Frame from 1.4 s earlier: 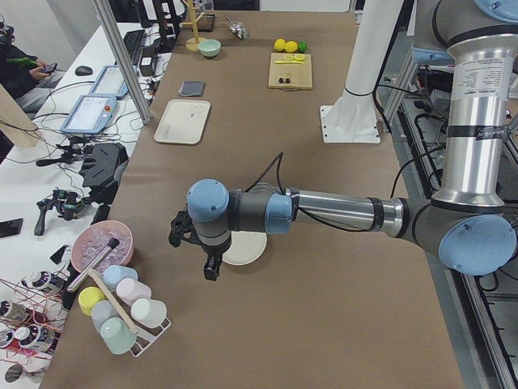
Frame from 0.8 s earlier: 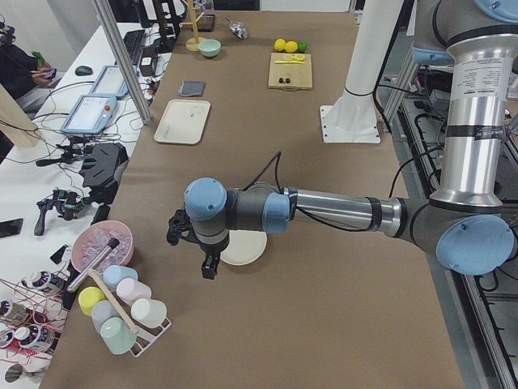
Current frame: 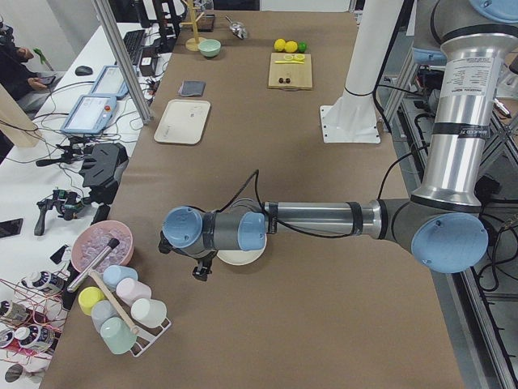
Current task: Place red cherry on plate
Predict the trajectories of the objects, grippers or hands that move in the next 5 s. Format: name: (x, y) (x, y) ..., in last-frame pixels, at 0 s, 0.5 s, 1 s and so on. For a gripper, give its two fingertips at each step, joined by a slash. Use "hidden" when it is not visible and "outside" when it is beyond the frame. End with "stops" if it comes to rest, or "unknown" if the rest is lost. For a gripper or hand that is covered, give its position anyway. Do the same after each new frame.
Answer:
robot's left gripper: (209, 272)/(219, 243) (214, 258)/(222, 230) (222, 266)/(231, 239) (225, 268)/(233, 240) (227, 273)/(235, 246) (225, 282)/(235, 256) (215, 274)/(226, 249) (212, 272)/(224, 248) (212, 282)/(225, 259) (216, 279)/(227, 255) (220, 273)/(230, 249)

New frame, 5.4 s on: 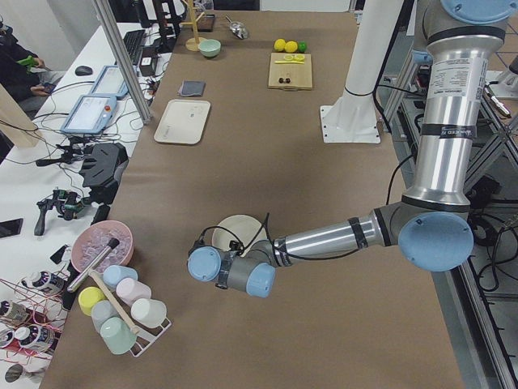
cream round plate: (240, 240) (240, 240) (240, 240) (240, 240) (240, 240) (240, 240) (240, 240) (240, 240) (240, 236) (242, 227) (238, 204)
robot's left gripper: (231, 278)/(240, 254) (253, 282)/(259, 256) (245, 283)/(246, 256) (226, 279)/(227, 252) (230, 268)/(234, 244) (234, 270)/(239, 246) (236, 274)/(242, 253) (237, 274)/(242, 256) (237, 270)/(240, 261) (238, 265)/(238, 264) (234, 231)/(234, 230)

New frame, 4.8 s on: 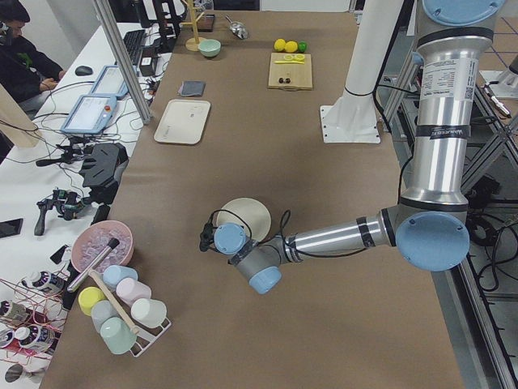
cream round plate: (244, 222) (230, 179) (217, 135) (223, 114) (234, 100) (248, 105) (261, 115) (261, 119) stops
robot's left gripper: (237, 250)/(237, 249) (224, 202)/(224, 201) (208, 158)/(208, 157) (220, 122)/(220, 121) (242, 112)/(243, 112) (256, 121)/(256, 120) (260, 130)/(260, 130) (260, 135)/(260, 134) (261, 134)/(262, 126) (255, 143)/(256, 126) (239, 173)/(243, 153)

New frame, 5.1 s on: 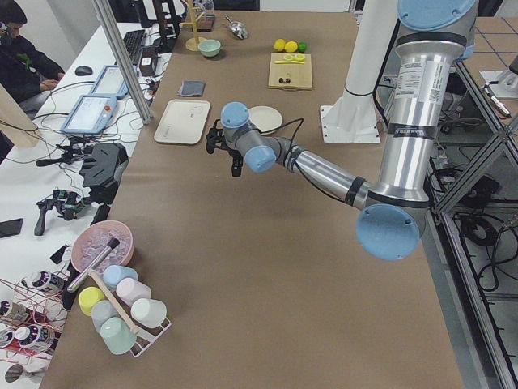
robot's left gripper: (238, 177)/(242, 156) (237, 201)/(241, 179) (245, 220)/(248, 195) (251, 228)/(253, 202) (251, 231)/(253, 205) (250, 232)/(251, 206) stops
robot's right gripper: outside outside outside (272, 12)/(273, 4) (282, 39)/(282, 30) (286, 57)/(285, 48) (282, 69)/(280, 59) (282, 75)/(280, 66) (284, 81)/(283, 71) (286, 84)/(285, 76) (286, 84)/(286, 80)

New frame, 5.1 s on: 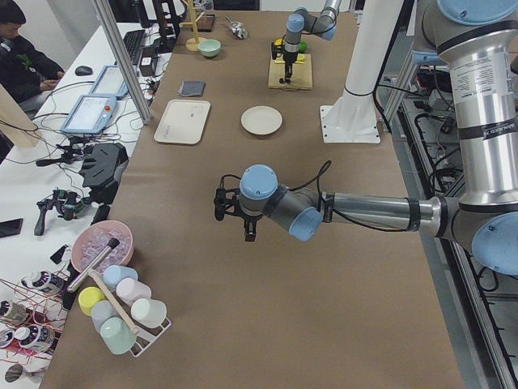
dark red cherry pair: (284, 80) (285, 78) (281, 68) (270, 40) (261, 35) (262, 55) (259, 82) (254, 100) (253, 110) (259, 117) (262, 122)
robot's left gripper: (248, 236)/(249, 209) (248, 235)/(249, 209) (247, 235)/(248, 208) (247, 234)/(248, 207) (247, 235)/(249, 209) (251, 242)/(253, 215) (255, 245)/(256, 218) (258, 247)/(258, 220) stops
robot's right gripper: (286, 84)/(286, 80) (286, 81)/(286, 80) (283, 68)/(282, 67) (272, 42)/(272, 41) (262, 34)/(262, 32) (264, 58)/(264, 56) (262, 86)/(262, 84) (253, 104)/(253, 103) (255, 113)/(256, 112) (262, 119)/(262, 117) (263, 121)/(264, 119)

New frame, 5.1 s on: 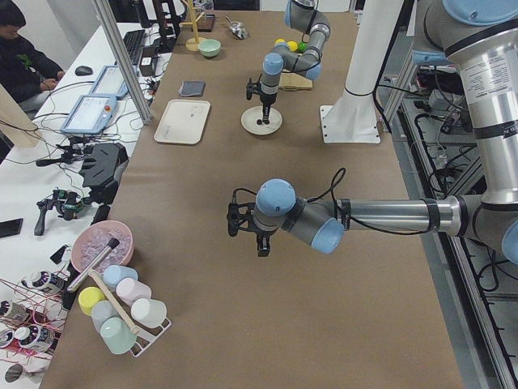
robot's left gripper: (260, 250)/(259, 222) (260, 250)/(260, 222) (259, 250)/(259, 223) (250, 239)/(251, 213) (245, 230)/(250, 204) (250, 242)/(257, 217) (254, 255)/(260, 229) (221, 246)/(224, 219) (214, 258)/(219, 227) (255, 267)/(260, 236) (256, 278)/(263, 247)
robot's right gripper: (263, 122)/(263, 119) (257, 111)/(259, 100) (252, 70)/(254, 60) (246, 31)/(246, 22) (254, 12)/(254, 4) (260, 13)/(258, 7) (261, 9)/(259, 3) (250, 9)/(248, 3) (247, 6)/outside (254, 4)/outside (257, 6)/outside

